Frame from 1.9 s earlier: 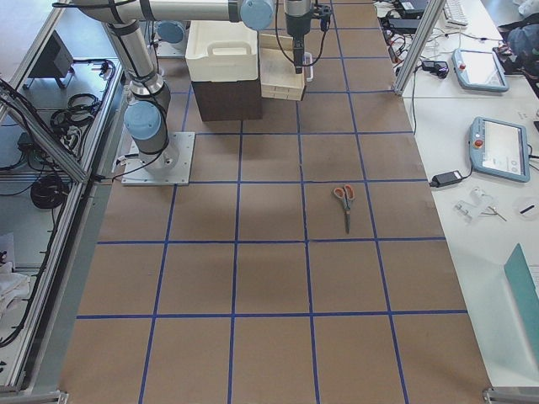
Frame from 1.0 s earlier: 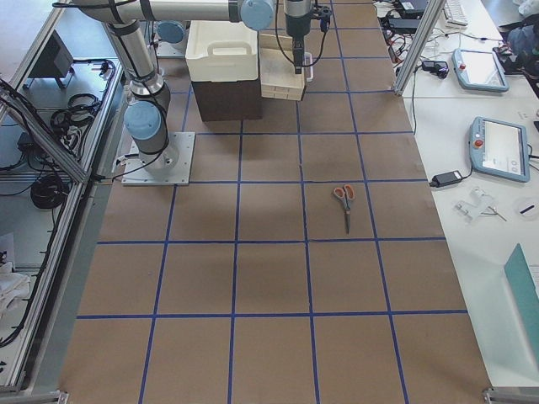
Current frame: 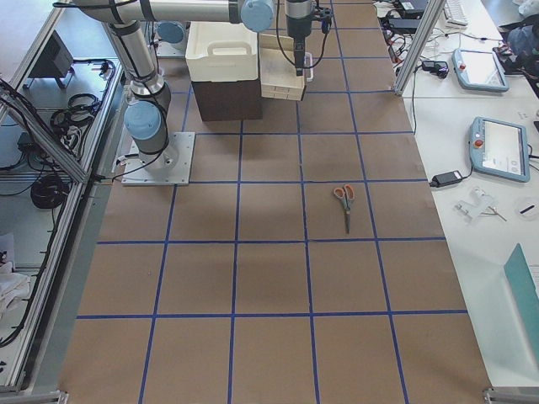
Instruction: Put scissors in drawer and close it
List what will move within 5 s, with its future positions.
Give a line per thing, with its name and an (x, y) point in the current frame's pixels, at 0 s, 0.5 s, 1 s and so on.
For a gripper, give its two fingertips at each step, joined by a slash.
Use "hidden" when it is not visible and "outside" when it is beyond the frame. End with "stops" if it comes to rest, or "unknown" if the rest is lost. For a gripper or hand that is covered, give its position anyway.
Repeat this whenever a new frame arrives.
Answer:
robot's right gripper: (300, 58)/(300, 74) (300, 59)/(300, 75) (301, 66)/(306, 82) (303, 80)/(313, 96) (302, 110)/(319, 126) (304, 140)/(329, 149) (316, 172)/(342, 175) (325, 193)/(349, 192) (333, 203)/(357, 201) stops

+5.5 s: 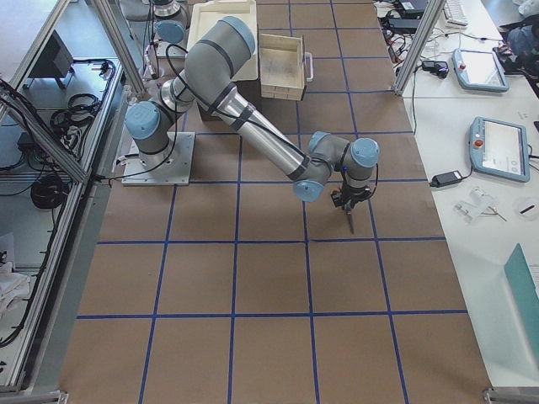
orange-handled scissors: (348, 205) (343, 180) (339, 156) (331, 131) (315, 101) (298, 71) (284, 50) (280, 53) (281, 58) (281, 63) (281, 66)
robot's right gripper: (341, 206)/(350, 205) (343, 205)/(351, 203) (337, 182)/(345, 182) (328, 130)/(336, 130) (309, 83)/(318, 84) (290, 56)/(298, 57) (279, 49)/(287, 51) (276, 54)/(283, 56) (276, 59)/(283, 61) (276, 56)/(291, 60) (288, 42)/(306, 51)

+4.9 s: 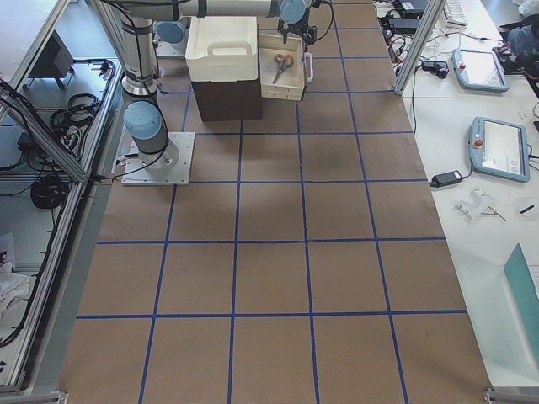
robot's left gripper: outside outside outside/(316, 1) (334, 22)/(333, 34) (333, 46)/(332, 58) (326, 58)/(324, 69) (320, 58)/(318, 69) (316, 55)/(314, 66) (314, 53)/(311, 63) (311, 49)/(309, 60) (307, 46)/(305, 57)
robot's right gripper: (284, 43)/(303, 50) (306, 48)/(319, 62) (309, 55)/(317, 71) (305, 52)/(311, 68) (305, 52)/(310, 68) (305, 53)/(310, 69) (305, 53)/(308, 69) (303, 52)/(306, 68) (299, 52)/(301, 68) (297, 53)/(295, 69) (296, 54)/(293, 70)

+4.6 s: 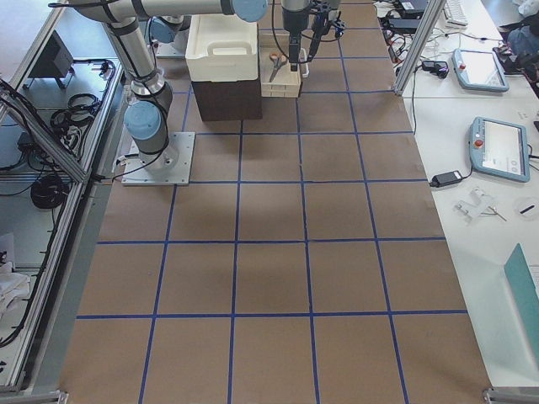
orange-handled scissors: (276, 65) (272, 63) (270, 63) (267, 63) (266, 63) (266, 63) (266, 63) (266, 63) (265, 63) (264, 63) (261, 63)
wooden drawer with white handle: (278, 66) (274, 65) (272, 64) (269, 64) (268, 64) (268, 64) (268, 64) (268, 64) (266, 64) (264, 64) (261, 64)
robot's left gripper: (310, 48)/(308, 59) (306, 45)/(304, 56) (300, 40)/(298, 51) (297, 37)/(295, 48) (298, 36)/(298, 47) (298, 40)/(302, 51) (294, 43)/(299, 55) (292, 45)/(296, 57) (288, 47)/(292, 59) (285, 47)/(289, 60) (281, 46)/(284, 59)

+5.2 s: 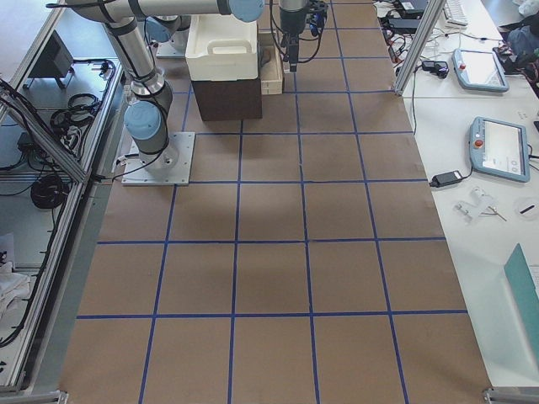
wooden drawer with white handle: (260, 64) (256, 64) (251, 64) (247, 64) (243, 64) stops
robot's left gripper: (279, 46)/(282, 59) (276, 46)/(279, 59) (272, 45)/(275, 58) (267, 43)/(270, 57) (263, 41)/(265, 55) (259, 39)/(261, 54) (259, 38)/(261, 53) (272, 17)/(273, 31) outside outside outside

